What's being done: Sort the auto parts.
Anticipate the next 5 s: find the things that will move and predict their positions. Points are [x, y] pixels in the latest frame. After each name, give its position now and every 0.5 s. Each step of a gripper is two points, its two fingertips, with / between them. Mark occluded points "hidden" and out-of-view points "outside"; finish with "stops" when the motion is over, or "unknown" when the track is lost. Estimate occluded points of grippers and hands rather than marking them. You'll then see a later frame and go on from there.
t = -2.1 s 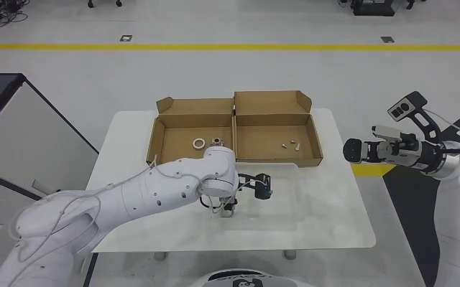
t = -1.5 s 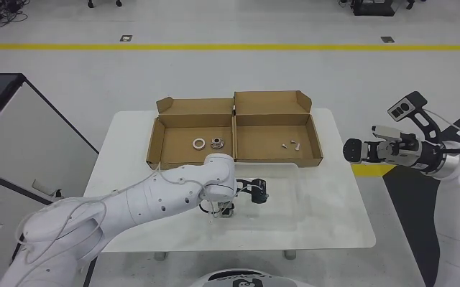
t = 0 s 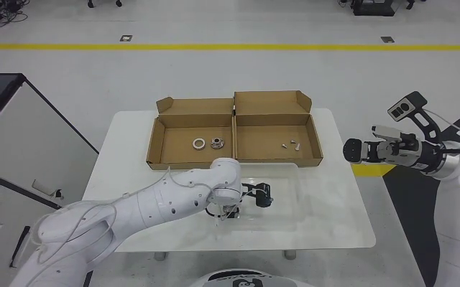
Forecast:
silver metal ring: [229, 212] [229, 212] [232, 208] [234, 190] [242, 168] [237, 120] [234, 111] [228, 54] [192, 45] [162, 47] [208, 74]
robot's left gripper: [233, 199]/[232, 217] [233, 202]/[233, 216] [234, 206]/[234, 206] [233, 180]/[233, 181] [241, 169]/[241, 169] [238, 120]/[238, 120] [238, 111]/[238, 111] [237, 55]/[237, 55] [207, 36]/[206, 36] [170, 40]/[169, 40] [224, 74]/[223, 74]

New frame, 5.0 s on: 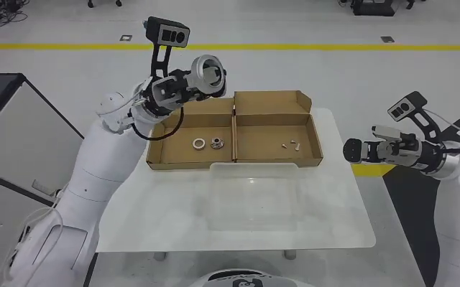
silver metal ring: [208, 74] [155, 69] [185, 75] [160, 62] [157, 62] [214, 89] [219, 110] [199, 124] [180, 131] [176, 142] [177, 144]
robot's left gripper: [224, 74]/[223, 74] [180, 69]/[179, 69] [204, 75]/[203, 75] [184, 63]/[183, 63] [180, 64]/[179, 63] [236, 100]/[236, 100] [219, 110]/[220, 110] [193, 129]/[194, 129] [175, 131]/[175, 131] [170, 142]/[170, 142] [171, 147]/[172, 147]

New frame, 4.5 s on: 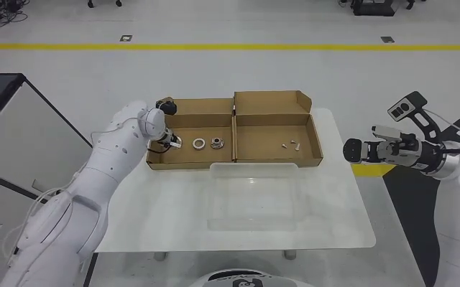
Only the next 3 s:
robot's left gripper: [170, 142]/[170, 142] [171, 147]/[172, 147] [164, 143]/[184, 148] [181, 118]/[210, 122] [206, 123]/[227, 128] [216, 136]/[233, 139] [216, 136]/[233, 139]

